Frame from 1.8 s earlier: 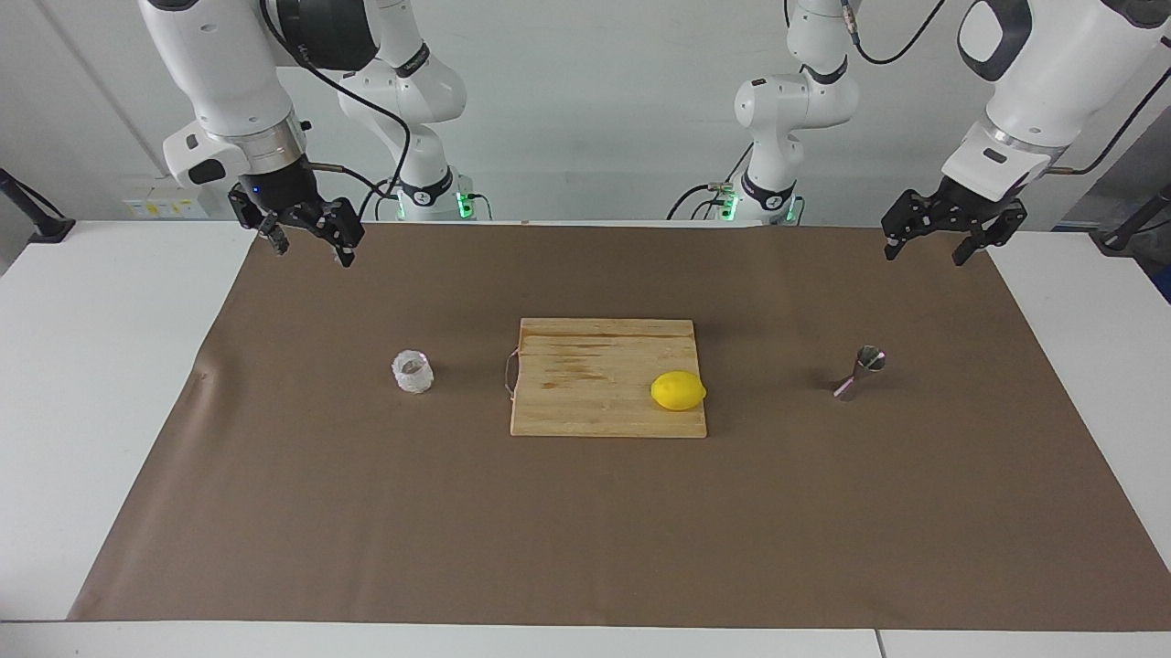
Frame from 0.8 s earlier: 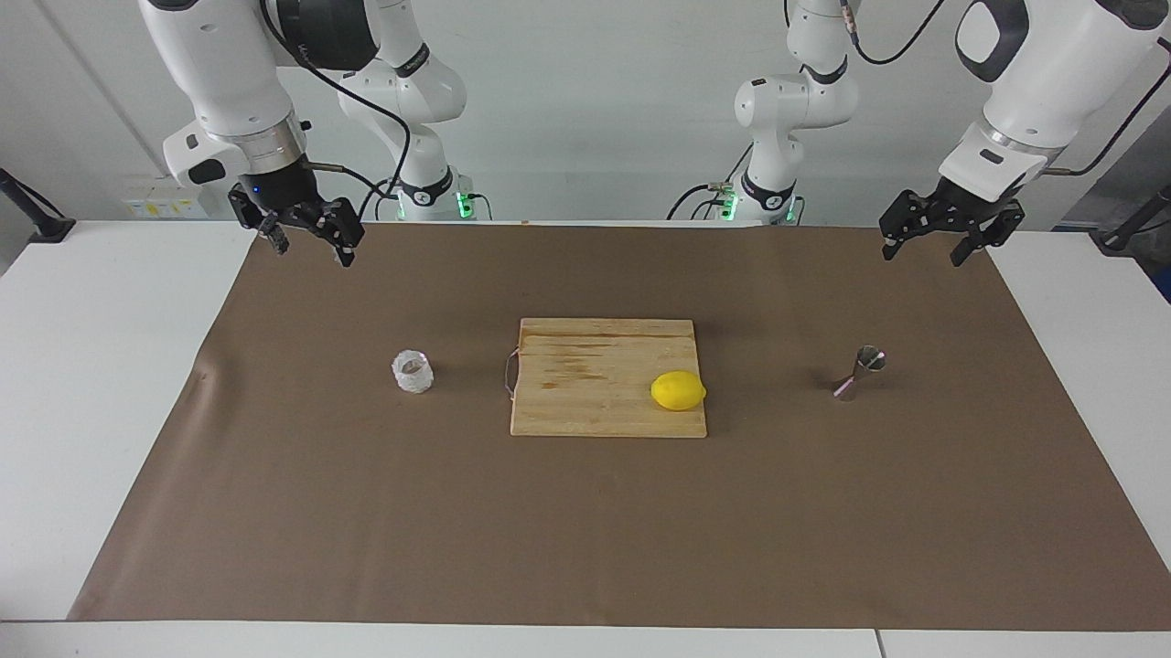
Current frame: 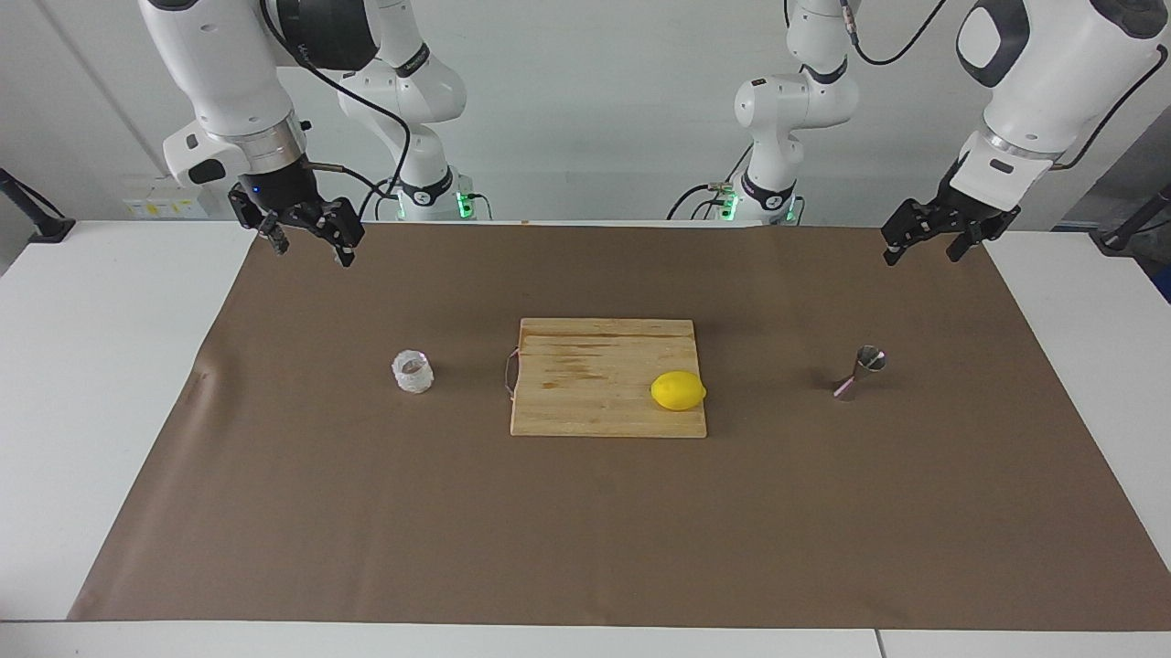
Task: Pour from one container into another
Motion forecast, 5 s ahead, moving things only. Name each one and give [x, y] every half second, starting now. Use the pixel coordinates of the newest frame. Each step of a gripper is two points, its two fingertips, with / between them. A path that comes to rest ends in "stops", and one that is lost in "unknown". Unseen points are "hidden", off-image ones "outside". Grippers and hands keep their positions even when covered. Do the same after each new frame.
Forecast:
robot's left gripper: [895, 262]/[950, 254] [910, 293]/[934, 264] [913, 337]/[910, 298] [904, 373]/[892, 332] [897, 380]/[884, 339] [893, 395]/[877, 355] [889, 397]/[873, 357] [885, 397]/[870, 357] [883, 397]/[868, 357] [876, 393]/[864, 355] [871, 387]/[861, 354]

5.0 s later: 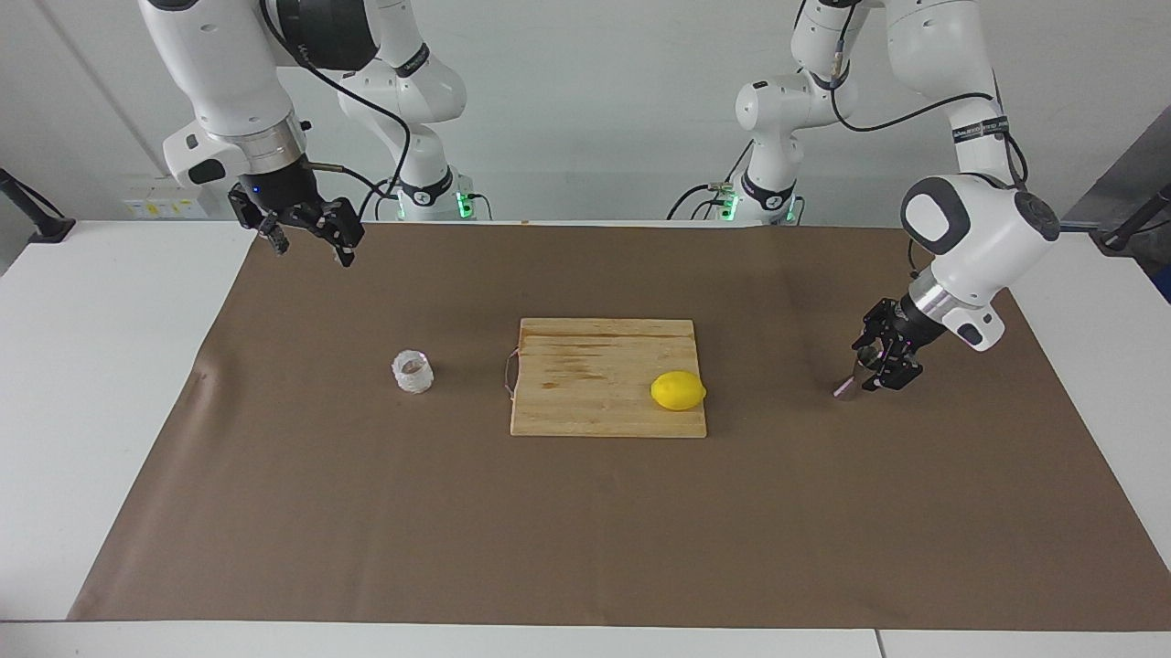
metal jigger: [860, 373] [860, 373] [860, 374] [864, 364] [853, 356] [776, 345] [695, 334] [606, 337] [578, 349] stops
robot's left gripper: [871, 387]/[861, 354] [872, 386]/[863, 353] [868, 380]/[863, 362] [873, 372]/[869, 354] [845, 352]/[842, 333] [746, 341]/[743, 321] [656, 334]/[652, 316] [603, 336]/[601, 319] [575, 353]/[573, 335] stops

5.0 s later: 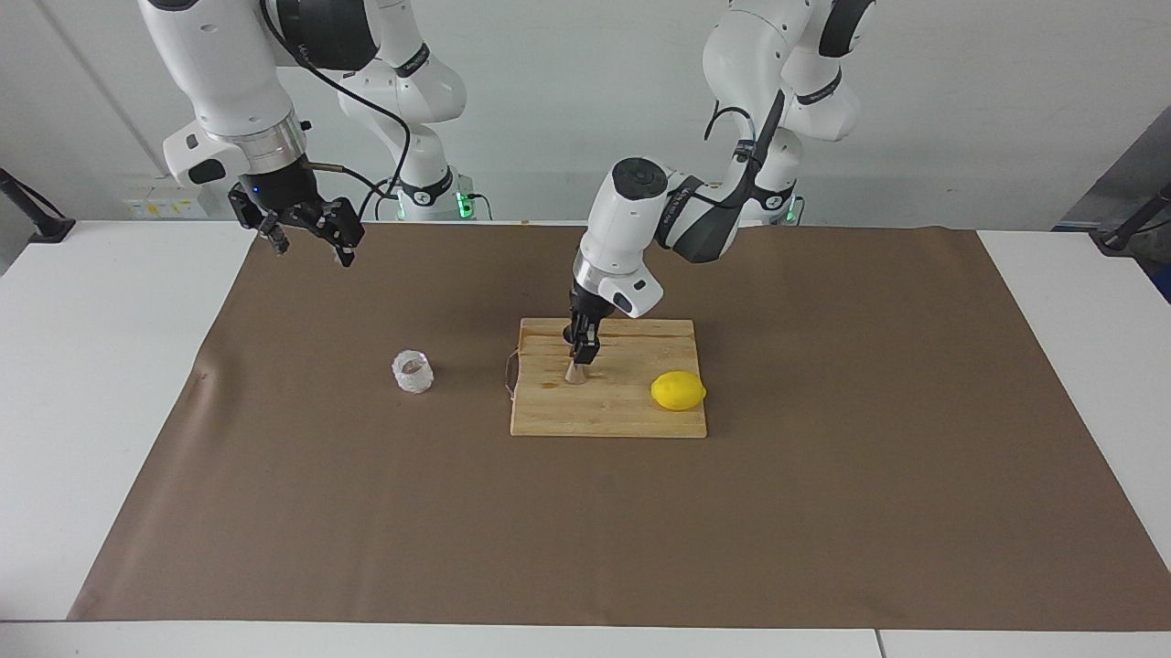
robot's left gripper: [574, 360]/[573, 344] [574, 363]/[573, 344] [578, 371]/[574, 331] [607, 361]/[609, 320] [668, 359]/[685, 320] [742, 362]/[774, 330] [837, 331]/[880, 313] [884, 293]/[943, 290] [896, 240]/[961, 243] [888, 237]/[952, 241] [877, 240]/[939, 243]
robot's right gripper: [285, 249]/[347, 261] [285, 249]/[346, 261] [287, 250]/[349, 260] [298, 253]/[362, 256] [305, 249]/[368, 252] [306, 259]/[370, 254] [326, 300]/[383, 276] [366, 343]/[399, 304] [382, 374]/[404, 333] [393, 383]/[410, 343] [399, 391]/[416, 353]

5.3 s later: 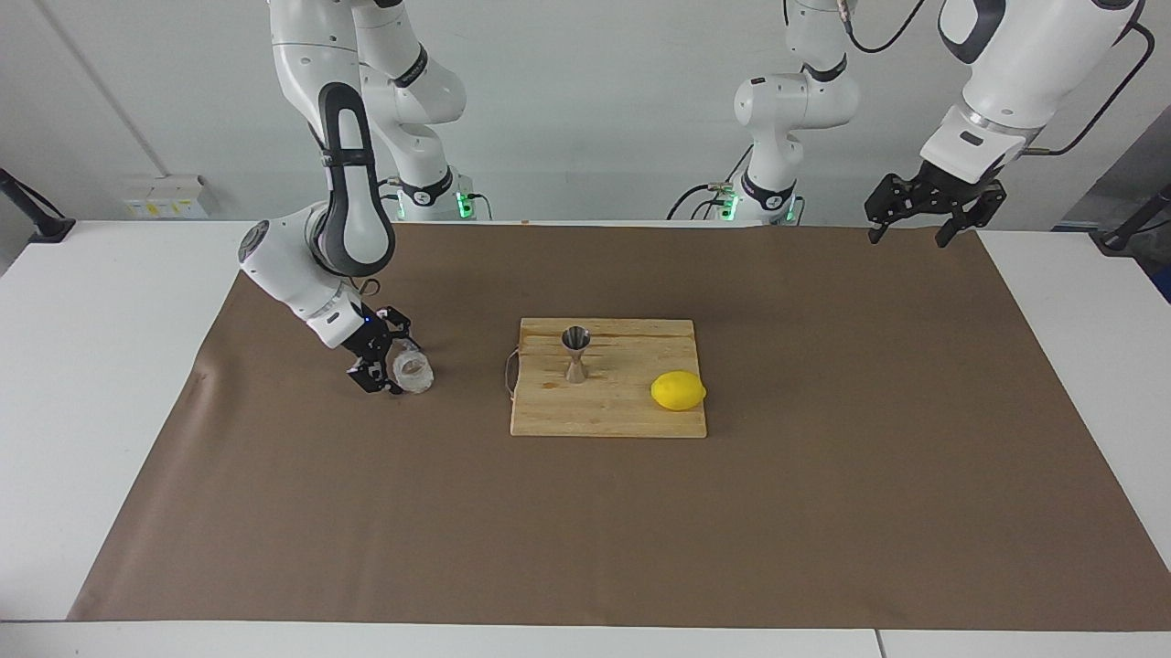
small clear glass: [413, 371] [413, 371] [417, 368] [424, 367] [434, 367] [440, 370] [456, 370] [482, 365] [507, 356] [527, 352] [539, 348]
robot's right gripper: [401, 392]/[417, 353] [405, 393]/[422, 354] [413, 391]/[428, 355] [421, 387]/[429, 367] [433, 388]/[440, 368] [432, 389]/[440, 370] [456, 392]/[464, 371] [474, 387]/[483, 365] [498, 376]/[507, 353] [514, 373]/[522, 351] [527, 369]/[532, 348]

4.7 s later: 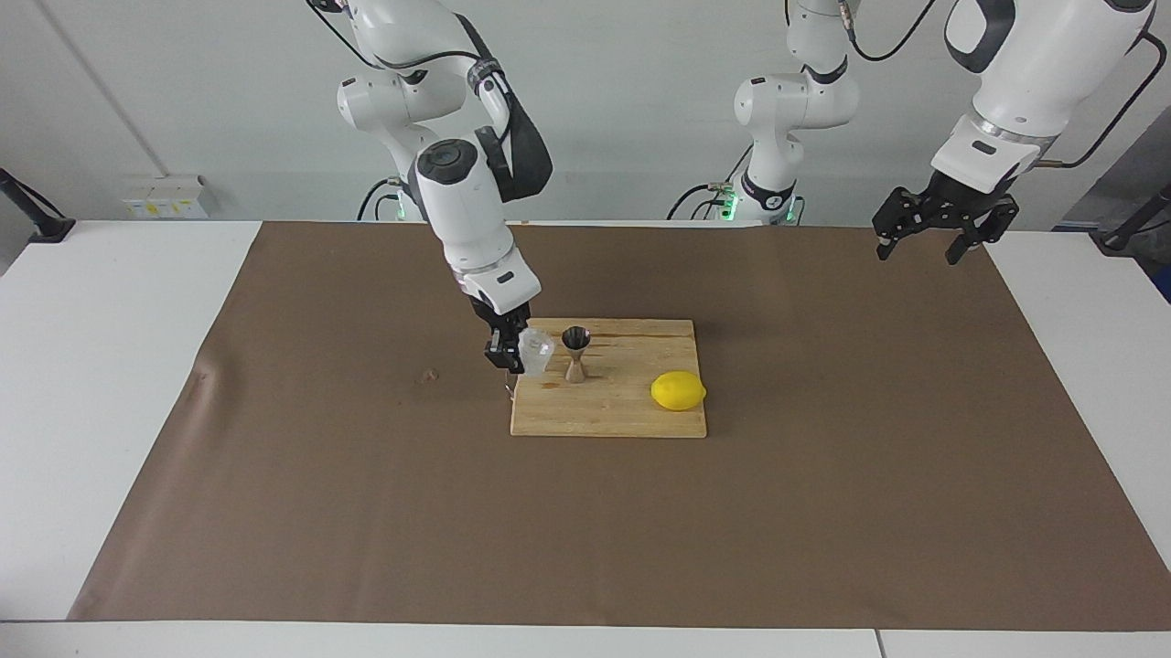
robot's right gripper: [519, 372]/[525, 351] [530, 367]/[533, 347] [537, 362]/[536, 343] [534, 364]/[531, 346] [543, 361]/[537, 344] [545, 361]/[535, 345] [544, 359]/[533, 343] stops

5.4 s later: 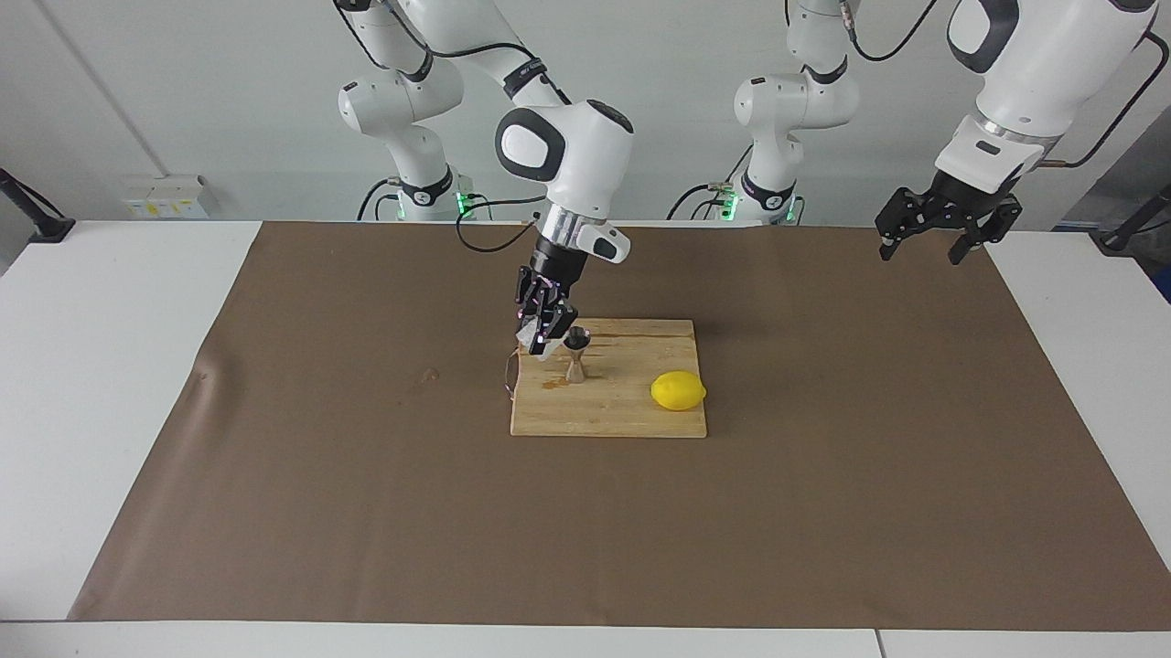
small clear glass: [540, 336] [547, 334] [551, 334] [554, 334] [555, 332] [557, 331] [550, 332] [537, 338] [513, 342] [488, 348] [461, 360]
robot's right gripper: [536, 353]/[524, 338] [543, 351]/[532, 335] [544, 356]/[532, 341] [552, 351]/[538, 336] [554, 347]/[540, 332] [555, 346]/[541, 332] [544, 346]/[533, 331] [529, 352]/[521, 336] [506, 352]/[503, 334] [474, 366]/[475, 346] [446, 379]/[449, 358]

